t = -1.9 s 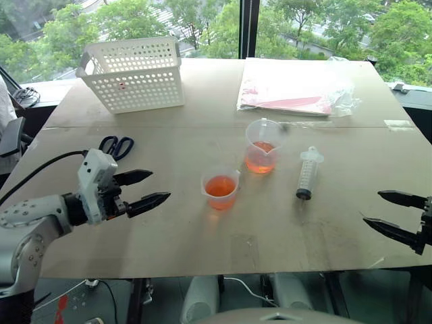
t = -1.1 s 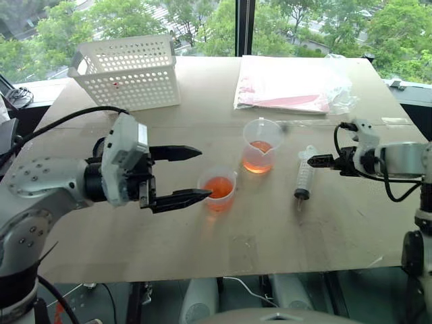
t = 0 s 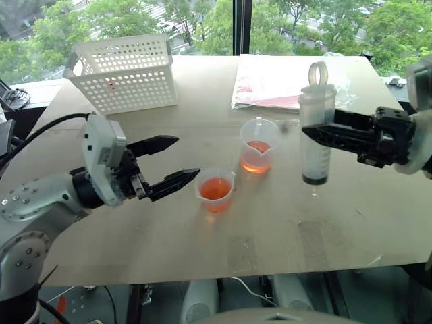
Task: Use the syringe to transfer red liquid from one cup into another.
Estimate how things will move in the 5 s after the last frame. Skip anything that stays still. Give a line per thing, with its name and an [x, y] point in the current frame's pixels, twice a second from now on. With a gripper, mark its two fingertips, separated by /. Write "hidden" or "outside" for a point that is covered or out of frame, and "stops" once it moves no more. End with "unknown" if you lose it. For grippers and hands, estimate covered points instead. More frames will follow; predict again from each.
clear plastic syringe: [317, 128] [271, 96] [256, 120] [253, 118] [251, 119] [250, 120] [253, 120] [254, 120] [254, 119] [252, 117] [244, 108]
left gripper: [180, 139]/[200, 170] [166, 111]/[190, 141] [180, 67]/[207, 99] [200, 56]/[222, 87] [216, 59]/[234, 88] [234, 65]/[244, 93] [248, 78]/[251, 91] [251, 84]/[252, 89] [250, 80]/[251, 86] [246, 75]/[248, 80] [226, 53]/[236, 75]
right gripper: [316, 112]/[302, 129] [281, 84]/[259, 88] [263, 110]/[245, 118] [259, 109]/[243, 118] [257, 110]/[241, 119] [255, 111]/[239, 120] [257, 110]/[242, 120] [257, 111]/[242, 120] [257, 110]/[242, 120] [257, 110]/[242, 119] [249, 101]/[234, 110]

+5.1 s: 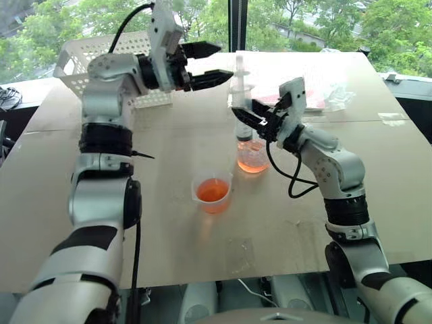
clear plastic syringe: [242, 106] [240, 94] [212, 119] [203, 131] [203, 133] [203, 135] [204, 134] [205, 133] [205, 139] [210, 132] [223, 97]
left gripper: [221, 48]/[234, 74] [204, 67]/[218, 89] [185, 74]/[198, 96] [177, 70]/[190, 100] [178, 68]/[192, 100] [179, 66]/[194, 99] [191, 70]/[200, 94] [207, 83]/[209, 90] [208, 92]/[209, 98] [195, 92]/[202, 101] [166, 73]/[186, 89]
right gripper: [247, 99]/[232, 108] [246, 87]/[227, 98] [217, 112]/[199, 129] [208, 124]/[191, 141] [208, 125]/[191, 143] [207, 127]/[192, 144] [208, 126]/[192, 143] [209, 125]/[194, 142] [207, 127]/[192, 145] [214, 117]/[197, 134] [232, 83]/[210, 96]

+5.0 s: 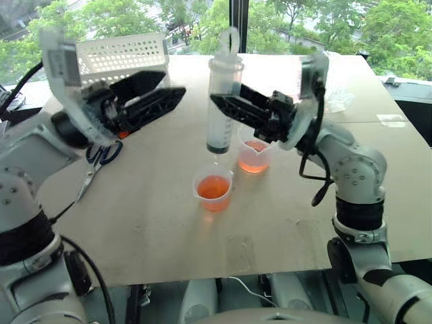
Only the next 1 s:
clear plastic syringe: [223, 97] [276, 116] [317, 158]
left gripper: [166, 73]/[186, 89] [185, 121]/[206, 145] [200, 147]/[219, 177]
right gripper: [232, 83]/[210, 96] [283, 105]/[264, 115] [319, 147]/[302, 159]

